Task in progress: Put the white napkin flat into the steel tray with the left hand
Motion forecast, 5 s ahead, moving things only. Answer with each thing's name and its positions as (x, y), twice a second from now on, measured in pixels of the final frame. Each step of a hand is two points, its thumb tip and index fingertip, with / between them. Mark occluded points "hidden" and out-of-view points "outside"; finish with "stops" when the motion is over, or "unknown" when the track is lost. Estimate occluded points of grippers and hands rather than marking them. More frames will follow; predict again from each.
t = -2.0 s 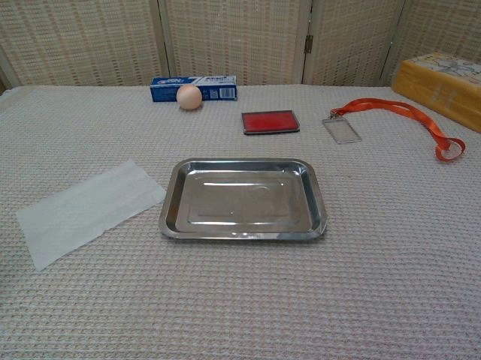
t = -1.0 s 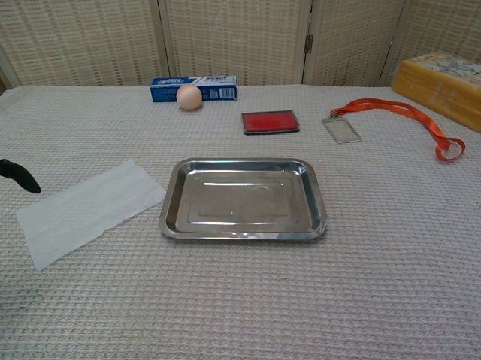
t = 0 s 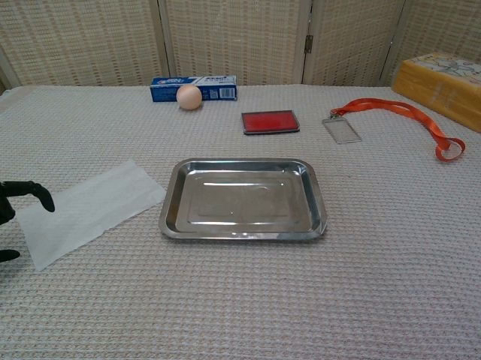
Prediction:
white paper napkin: (89, 211) (89, 211) (89, 211) (90, 210) (94, 202) (100, 188) (100, 160) (139, 180) (180, 194) (205, 205) (226, 204)
left robot hand: (18, 254)/(53, 210) (21, 255)/(55, 212) (18, 263)/(54, 220) (32, 255)/(64, 222) (41, 241)/(68, 219) (49, 216)/(61, 213) (48, 190)/(63, 195) (83, 192)/(102, 190) (131, 210)/(149, 209) (147, 213)/(171, 212) (175, 217)/(196, 218)

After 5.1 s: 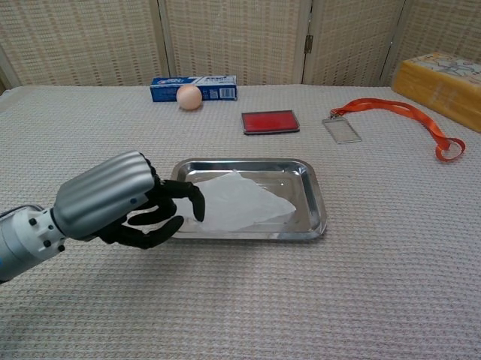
white paper napkin: (230, 202) (245, 188) (244, 187) (240, 191) (240, 191) (240, 191) (240, 191) (241, 190) (244, 196) (244, 202) (244, 202)
left robot hand: (181, 218)/(201, 220) (188, 199)/(213, 188) (183, 202)/(217, 173) (163, 205)/(199, 156) (158, 205)/(194, 158) (171, 208)/(209, 174) (196, 209)/(232, 187) (196, 221)/(232, 203) (194, 228)/(230, 214) (192, 226)/(230, 210) (190, 223)/(229, 205)

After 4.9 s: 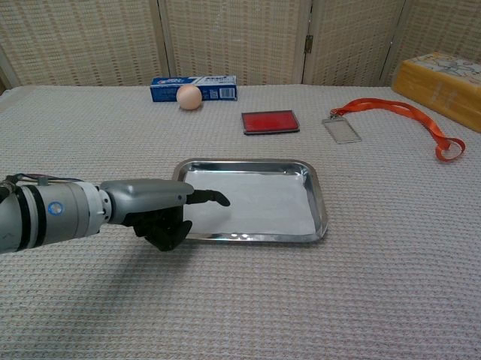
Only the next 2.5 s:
left robot hand: (190, 222)/(228, 205) (187, 230)/(227, 214) (190, 232)/(229, 214) (202, 218)/(242, 187) (92, 175)/(130, 97) outside

